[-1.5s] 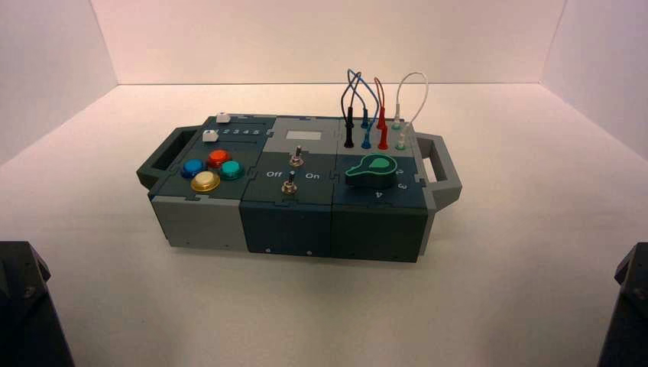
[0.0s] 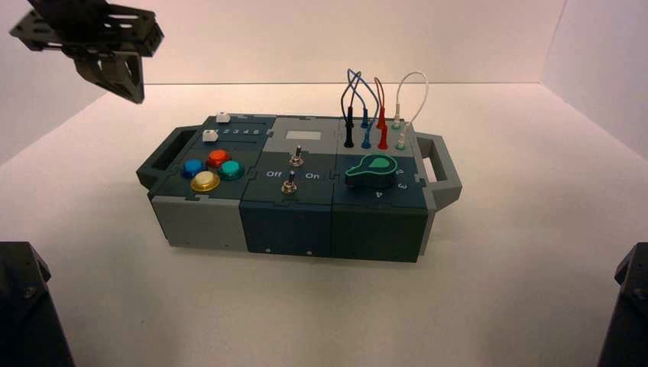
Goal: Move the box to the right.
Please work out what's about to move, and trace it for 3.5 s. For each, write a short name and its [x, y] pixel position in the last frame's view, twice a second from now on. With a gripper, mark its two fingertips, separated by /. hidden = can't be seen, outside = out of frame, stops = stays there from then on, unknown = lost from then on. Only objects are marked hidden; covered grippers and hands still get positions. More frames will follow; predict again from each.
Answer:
control box with buttons and wires: [302, 185] [302, 185] [302, 185] [340, 187] [379, 189] [417, 191] [452, 194] [473, 196]
robot's left gripper: [128, 97]/[129, 97] [135, 132]/[135, 132] [141, 148]/[141, 148] [156, 160]/[156, 160] [203, 173]/[204, 173] [250, 171]/[250, 171] [294, 174]/[294, 174] [282, 149]/[283, 149]
robot's right gripper: outside [539, 13]/[539, 13] [549, 17]/[549, 17] [562, 14]/[562, 14] [564, 10]/[564, 10] [564, 13]/[564, 13] [564, 16]/[564, 16] [567, 34]/[567, 34]

